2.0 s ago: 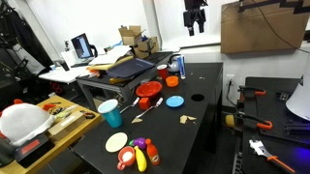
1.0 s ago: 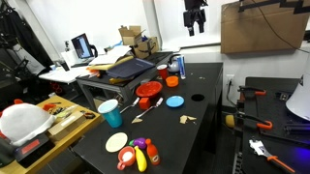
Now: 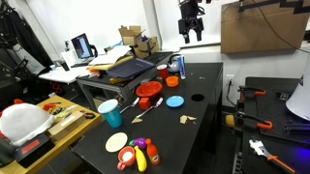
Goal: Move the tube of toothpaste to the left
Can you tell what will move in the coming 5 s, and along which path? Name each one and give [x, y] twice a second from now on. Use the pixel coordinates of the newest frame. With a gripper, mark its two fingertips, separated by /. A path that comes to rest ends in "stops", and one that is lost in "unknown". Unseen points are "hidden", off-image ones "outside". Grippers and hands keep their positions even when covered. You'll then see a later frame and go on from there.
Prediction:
gripper: [199, 41]/[188, 44] [190, 49]/[177, 53] [184, 56]/[172, 60] [182, 55]/[171, 60] [181, 52]/[171, 57] [182, 50]/[173, 57] [182, 49]/[175, 55] [183, 49]/[177, 56] [182, 51]/[177, 58] [181, 52]/[177, 58] [183, 56]/[178, 62]

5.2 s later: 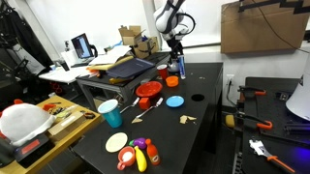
blue and white toothpaste tube: [182, 67] [181, 67] [181, 64] [182, 61] [180, 56] [176, 55] [171, 58] [169, 63] [166, 67] [163, 71] [161, 77]
gripper: [183, 56]/[179, 62] [182, 58]/[181, 61] [182, 59]/[182, 59] [182, 54]/[181, 54] [181, 48]/[181, 48] [176, 45]/[175, 46] [171, 49]/[171, 49] [169, 54]/[169, 54] [167, 58]/[167, 58] [163, 61]/[162, 62] [160, 67]/[160, 67]

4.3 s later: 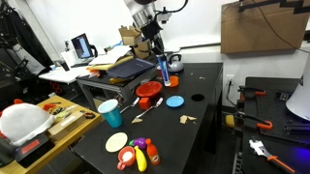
blue and white toothpaste tube: [164, 70] [162, 75] [159, 80] [156, 88] [153, 96] [151, 102] [150, 106] [150, 108] [151, 110] [151, 112] [153, 114]
gripper: [164, 60]/[164, 60] [161, 65]/[161, 65] [159, 70]/[159, 70] [155, 78]/[155, 78] [154, 88]/[154, 88] [150, 90]/[149, 91] [149, 96]/[148, 96] [149, 99]/[148, 99] [149, 100]/[149, 101] [150, 101]/[150, 102] [151, 104]/[151, 104]

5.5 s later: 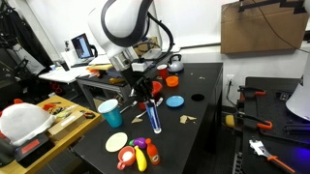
gripper: [153, 104]/[151, 106] [154, 97]/[147, 108] [149, 87]/[137, 98] [145, 75]/[130, 82] [148, 66]/[133, 71] [150, 63]/[135, 67] [154, 63]/[141, 68] [163, 66]/[151, 72] [171, 68]/[160, 75] [174, 73]/[165, 81] [176, 79]/[169, 87]

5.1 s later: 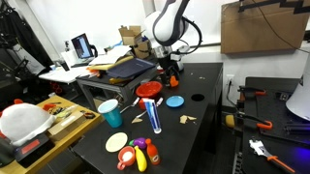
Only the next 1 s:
gripper: [177, 81]/[171, 89] [179, 86]/[173, 95] [179, 87]/[173, 95]

